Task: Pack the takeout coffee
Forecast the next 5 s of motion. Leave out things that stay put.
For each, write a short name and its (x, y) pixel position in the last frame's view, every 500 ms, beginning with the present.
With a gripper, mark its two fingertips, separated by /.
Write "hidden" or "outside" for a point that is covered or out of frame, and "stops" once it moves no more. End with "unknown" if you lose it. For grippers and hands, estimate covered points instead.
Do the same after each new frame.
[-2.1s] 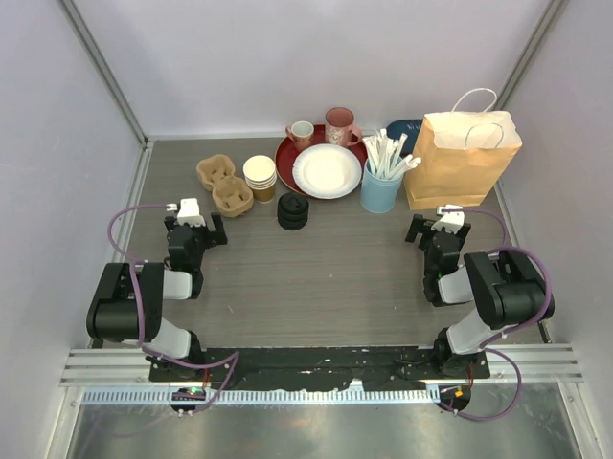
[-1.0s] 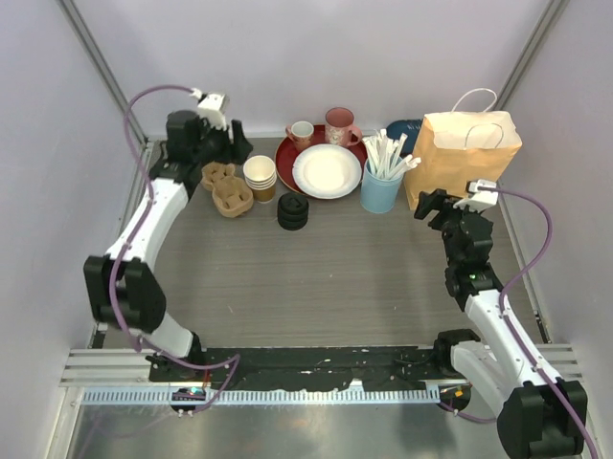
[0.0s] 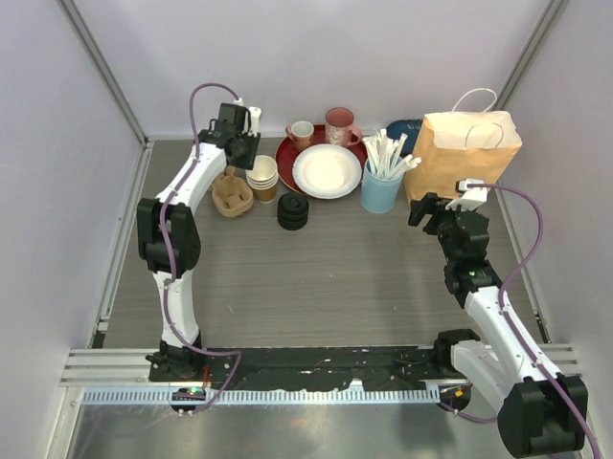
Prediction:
brown paper cup: (262, 174) (262, 173) (262, 172) (260, 163) (267, 154) (332, 242) (342, 243) (339, 231) stops
robot's left gripper: (242, 163)/(251, 165) (247, 164)/(247, 164) (249, 162)/(250, 162) (247, 159)/(247, 159) (239, 126)/(239, 126) (324, 228)/(324, 228) (337, 227)/(337, 227) (333, 214)/(333, 214) (326, 205)/(338, 216) (256, 141)/(277, 148) (245, 157)/(260, 161)
robot's right gripper: (414, 201)/(442, 205) (413, 202)/(441, 206) (412, 202)/(440, 206) (408, 199)/(436, 201) (403, 193)/(432, 194) (404, 188)/(433, 190) (406, 194)/(436, 196) stops

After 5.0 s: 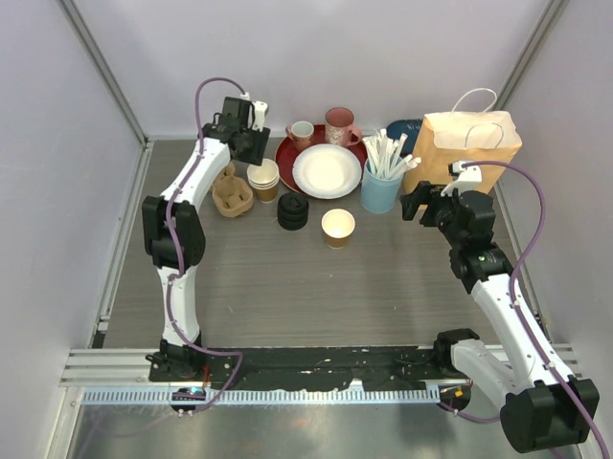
brown paper cup: (263, 178) (263, 178) (267, 175) (266, 170) (266, 171) (266, 176) (268, 179) (268, 181) (268, 175) (260, 149) (273, 193)
robot's left gripper: (246, 157)/(260, 161) (251, 163)/(258, 165) (254, 163)/(254, 163) (253, 159)/(254, 160) (254, 159)/(254, 159) (252, 164)/(252, 164) (253, 167)/(254, 167) (254, 170)/(255, 170) (254, 166)/(255, 166) (245, 140)/(246, 140) (260, 170)/(260, 170)
robot's right gripper: (403, 197)/(432, 198) (403, 197)/(432, 198) (403, 197)/(432, 198) (403, 197)/(432, 198) (402, 197)/(431, 198) (399, 199)/(425, 200) (321, 180)/(340, 179) (286, 177)/(297, 179) (283, 179)/(292, 182) (286, 178)/(295, 180) (305, 153)/(316, 153)

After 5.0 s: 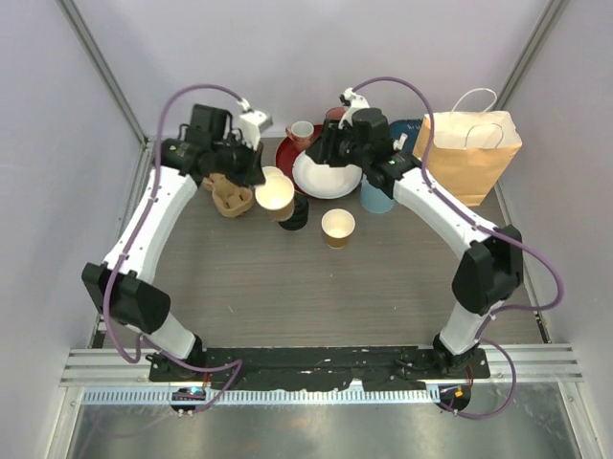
brown paper cup: (275, 198) (279, 229) stops
black cup lid: (293, 204) (293, 204) (293, 204) (293, 204) (293, 204) (293, 204) (293, 204) (295, 201) (306, 192) (325, 197) (332, 222)
robot's left gripper: (263, 179)/(263, 180) (269, 213)/(269, 213) (270, 211)/(270, 212) (266, 211)/(273, 217) (234, 188)/(250, 196) (234, 193)/(252, 202) (235, 196)/(252, 204) (235, 197)/(253, 205) (236, 198)/(253, 207) (238, 194)/(256, 200) (238, 193)/(257, 199)
robot's right gripper: (308, 152)/(320, 152) (322, 171)/(335, 170) (316, 181)/(331, 177) (311, 191)/(324, 175) (305, 202)/(306, 187) (304, 217)/(301, 204) (300, 218)/(298, 210) (299, 214)/(298, 212) (300, 200)/(299, 198) (327, 211)/(328, 210) (324, 230)/(325, 228)

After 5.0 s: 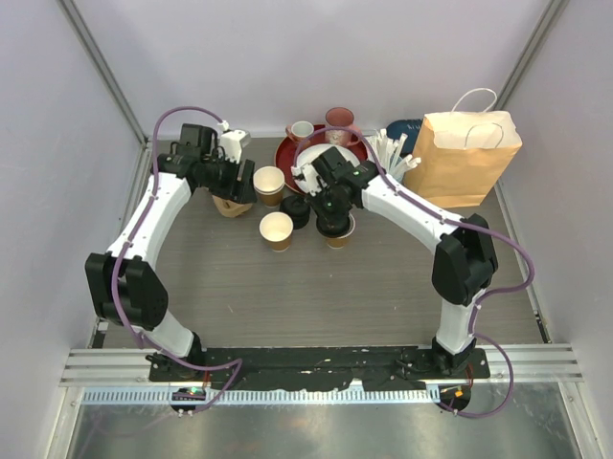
robot's left gripper: (238, 193)/(256, 199) (238, 192)/(256, 199) (238, 193)/(256, 199) (238, 193)/(256, 199) (238, 193)/(256, 199) (238, 192)/(256, 199) (239, 193)/(258, 199) (260, 197)/(276, 206) (295, 214)/(305, 218) (301, 211)/(310, 214) (315, 214)/(321, 217)
robot's right gripper: (324, 228)/(325, 227) (327, 225)/(329, 224) (329, 227)/(330, 226) (329, 228)/(331, 227) (329, 228)/(331, 227) (331, 228)/(333, 227) (331, 228)/(333, 227) (332, 229)/(333, 228) (331, 230)/(333, 228) (328, 233)/(337, 227) (342, 212)/(352, 208)

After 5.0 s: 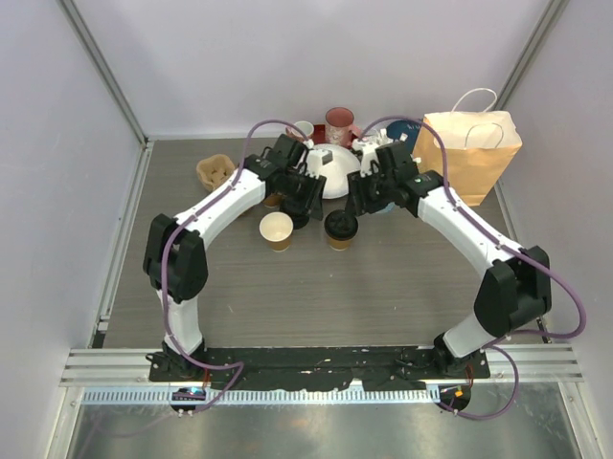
robot's left gripper: (316, 215)/(322, 217) (322, 213)/(325, 215) (324, 217)/(327, 218) (326, 220)/(326, 220) (326, 220)/(326, 220) (328, 220)/(330, 221) (325, 207)/(332, 210) (268, 175)/(286, 179) (238, 193)/(256, 196) stops
robot's right gripper: (345, 211)/(356, 207) (342, 212)/(352, 209) (343, 220)/(350, 217) (345, 221)/(349, 219) (345, 221)/(349, 219) (345, 223)/(353, 220) (347, 215)/(359, 210) (312, 198)/(315, 182) (311, 217)/(307, 208) (306, 213)/(302, 203) (303, 213)/(300, 207)

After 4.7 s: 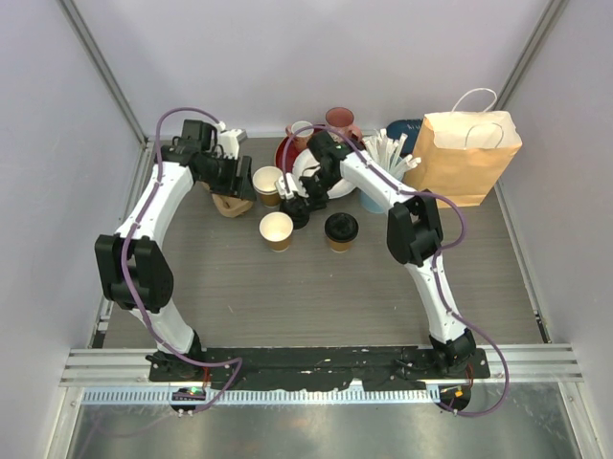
black cup lid: (295, 207) (294, 205) (293, 203) (291, 200) (292, 200) (292, 200) (292, 200) (292, 200) (292, 200) (292, 202) (295, 191)
robot's right gripper: (303, 214)/(299, 205) (304, 212)/(301, 207) (303, 213)/(299, 206) (298, 211)/(298, 211) (301, 211)/(301, 211) (295, 185)/(301, 175) (300, 193)/(311, 188) (301, 194)/(310, 189) (303, 198)/(307, 196) (303, 199)/(304, 199) (306, 187)/(307, 187)

